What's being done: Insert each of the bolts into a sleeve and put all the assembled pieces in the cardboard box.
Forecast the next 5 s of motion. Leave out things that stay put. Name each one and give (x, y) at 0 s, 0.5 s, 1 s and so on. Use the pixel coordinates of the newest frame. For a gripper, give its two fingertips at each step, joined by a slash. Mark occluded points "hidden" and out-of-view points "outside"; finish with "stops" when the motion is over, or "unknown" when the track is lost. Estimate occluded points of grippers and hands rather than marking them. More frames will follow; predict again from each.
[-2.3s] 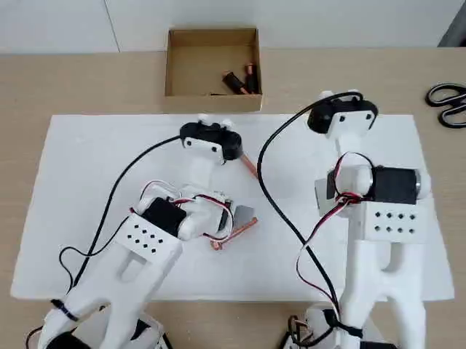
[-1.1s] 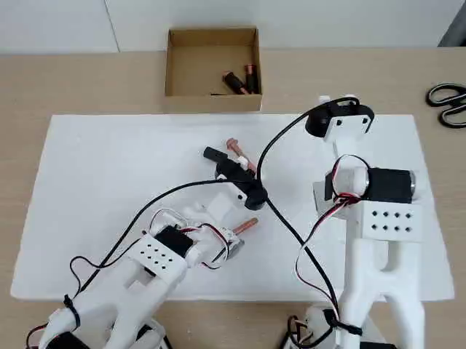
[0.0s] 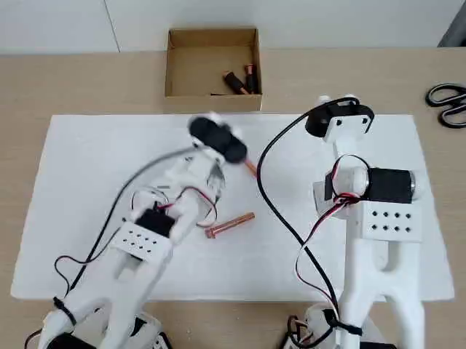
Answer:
copper bolt: (229, 225) (229, 225) (229, 225) hidden hidden (228, 212) (227, 207) (225, 209) (215, 220) (193, 214) (173, 207)
left gripper: (220, 188)/(199, 174) (235, 158)/(211, 166) (261, 163)/(240, 182) (268, 200)/(246, 218) (261, 212)/(241, 231) (243, 196)/(226, 218) (233, 197)/(219, 213) (224, 201)/(214, 210) (214, 208)/(206, 213) (196, 205)/(187, 206) (179, 200)/(170, 198)

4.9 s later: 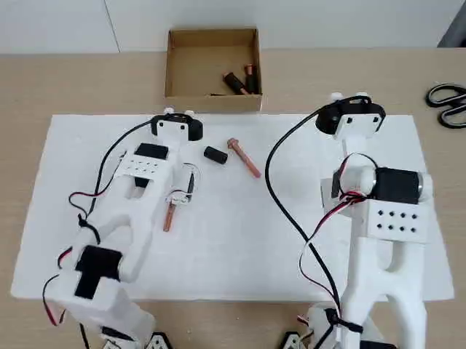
copper bolt: (173, 207) (173, 207) (175, 207) (171, 199) (156, 179) (171, 167) (205, 161) (235, 154) (248, 149) (259, 160) (265, 168)
left gripper: (179, 200)/(170, 198) (180, 200)/(170, 198) (182, 199)/(172, 197) (178, 191)/(168, 189) (162, 171)/(152, 170) (177, 159)/(165, 159) (211, 153)/(200, 153) (242, 146)/(230, 146) (256, 140)/(243, 140) (267, 151)/(254, 150) (273, 159)/(260, 158)
right gripper: (328, 193)/(341, 193) (322, 192)/(335, 192) (315, 191)/(328, 190) (298, 188)/(311, 186) (280, 181)/(294, 178) (270, 184)/(284, 181) (265, 195)/(280, 191) (261, 204)/(276, 199) stops

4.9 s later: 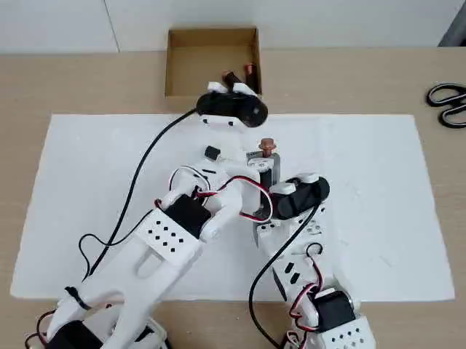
copper bolt: (265, 167) (266, 173) (266, 179) (267, 185) (268, 191) (269, 196) (267, 193) hidden hidden (275, 202) (269, 169)
left gripper: (273, 158)/(260, 156) (274, 165)/(260, 163) (274, 172)/(261, 169) (275, 179)/(261, 175) (275, 185)/(262, 181) (276, 191)/(263, 187) (275, 184)/(251, 178) (277, 187)/(250, 176) (272, 176)/(244, 169) (216, 148)/(189, 147) (187, 152)/(161, 153)
right gripper: (261, 204)/(277, 199) (262, 204)/(277, 199) (263, 204)/(278, 199) (263, 203)/(278, 199) (263, 203)/(278, 199) (263, 203)/(278, 198) (261, 203)/(277, 199) (261, 204)/(277, 199) (262, 204)/(277, 199) (267, 203)/(282, 199) (262, 172)/(277, 167)

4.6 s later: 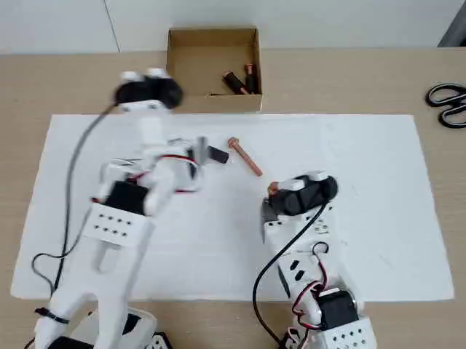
copper bolt: (275, 202) (268, 160) (261, 118) (248, 84) (238, 70) hidden hidden (219, 87) stops
left gripper: (202, 142)/(176, 142) (183, 155)/(158, 156) (163, 168)/(139, 169) (151, 177)/(128, 178) (151, 179)/(128, 181) (151, 182)/(129, 182) (151, 182)/(129, 182) (156, 181)/(133, 182) (178, 177)/(155, 178) (200, 174)/(176, 175) (225, 152)/(204, 161)
right gripper: (268, 203)/(283, 198) (261, 164)/(276, 159) (254, 125)/(269, 120) (242, 92)/(256, 88) (230, 77)/(245, 72) (228, 82)/(241, 77) (226, 84)/(243, 78) (231, 89)/(261, 77) (256, 111)/(283, 103) (280, 132)/(304, 130) (312, 150)/(336, 152)

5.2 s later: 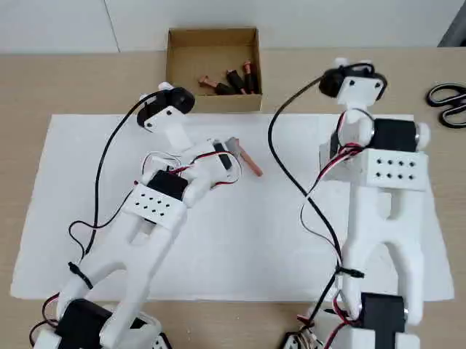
copper bolt: (244, 157) (244, 157) (244, 157) (244, 157) (245, 157) (246, 156) (253, 156) (264, 156) (233, 136) (207, 136) (178, 152)
left gripper: (235, 142)/(216, 155) (256, 147)/(237, 161) (261, 148)/(242, 164) (253, 146)/(236, 162) (247, 146)/(234, 159) (246, 147)/(236, 155) (254, 147)/(245, 152) (266, 146)/(257, 150) (236, 127)/(226, 130) (211, 128)/(200, 131) (183, 146)/(172, 148)
right gripper: (325, 157)/(349, 160) (317, 198)/(340, 199) (317, 203)/(340, 204) (317, 201)/(341, 202) (317, 203)/(340, 204) (316, 206)/(340, 207) (316, 207)/(340, 208) (317, 207)/(340, 208) (317, 206)/(340, 207) (292, 188)/(315, 185) (259, 156)/(281, 149)

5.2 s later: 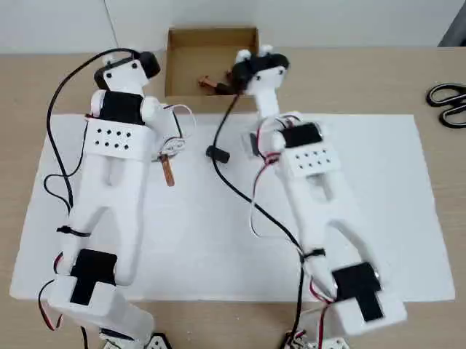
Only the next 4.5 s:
right gripper: (248, 142)/(269, 135) (227, 145)/(249, 136) (207, 147)/(228, 137) (206, 157)/(227, 146) (207, 160)/(225, 150) (209, 159)/(223, 151) (210, 158)/(223, 152) (213, 157)/(226, 151) (216, 154)/(229, 148) (222, 142)/(235, 137)

